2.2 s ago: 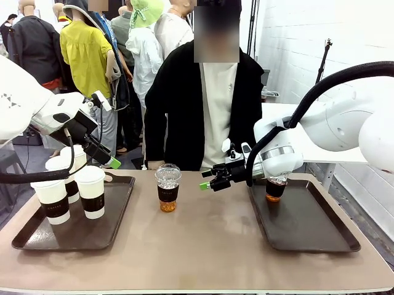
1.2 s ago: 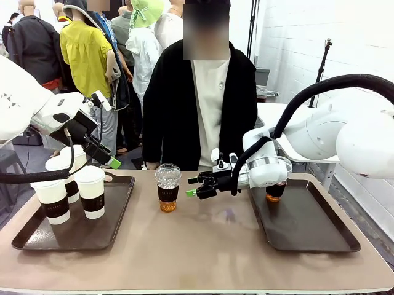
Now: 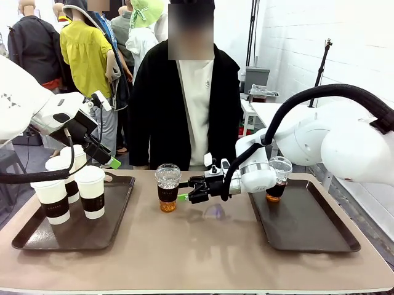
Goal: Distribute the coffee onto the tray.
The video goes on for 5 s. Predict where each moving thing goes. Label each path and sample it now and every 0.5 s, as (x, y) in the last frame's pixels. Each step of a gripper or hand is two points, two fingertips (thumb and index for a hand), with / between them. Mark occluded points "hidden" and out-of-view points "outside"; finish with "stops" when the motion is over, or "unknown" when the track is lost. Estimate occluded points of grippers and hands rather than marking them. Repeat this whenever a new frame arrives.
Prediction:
clear plastic cup of iced coffee: (167, 187) (167, 187) (166, 188) (166, 187) (164, 186) (163, 186) (171, 168) (204, 151) (236, 153) (239, 157) (251, 165)
robot's right gripper: (178, 187)/(177, 198) (175, 186)/(173, 198) (170, 188)/(168, 200) (167, 184)/(163, 195) (161, 184)/(157, 194) (159, 185)/(156, 193) (166, 170)/(162, 177) (200, 151)/(196, 158) (231, 153)/(229, 161) (231, 156)/(229, 163) (245, 166)/(244, 174)

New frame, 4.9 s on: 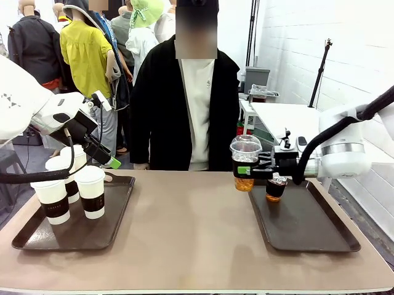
clear plastic cup of iced coffee: (245, 162) (273, 175) (288, 184) (287, 192) (288, 199) (289, 204) (291, 205) stops
hand on the left: (148, 170)/(143, 176) (148, 170)/(143, 176) (148, 170)/(143, 176) (149, 169)/(143, 175) (152, 169)/(147, 175) (155, 170)/(150, 176) (156, 169)/(150, 175) (158, 169)/(152, 175) (159, 169)/(153, 175) (162, 170)/(156, 176) (162, 171)/(156, 177)
robot's right gripper: (240, 163)/(238, 171) (265, 173)/(265, 182) (280, 182)/(281, 193) (277, 191)/(279, 201) (279, 197)/(282, 208) (281, 204)/(284, 214) (282, 203)/(286, 214) (286, 201)/(291, 215) (296, 200)/(300, 213) (306, 204)/(311, 218) (306, 205)/(310, 219)

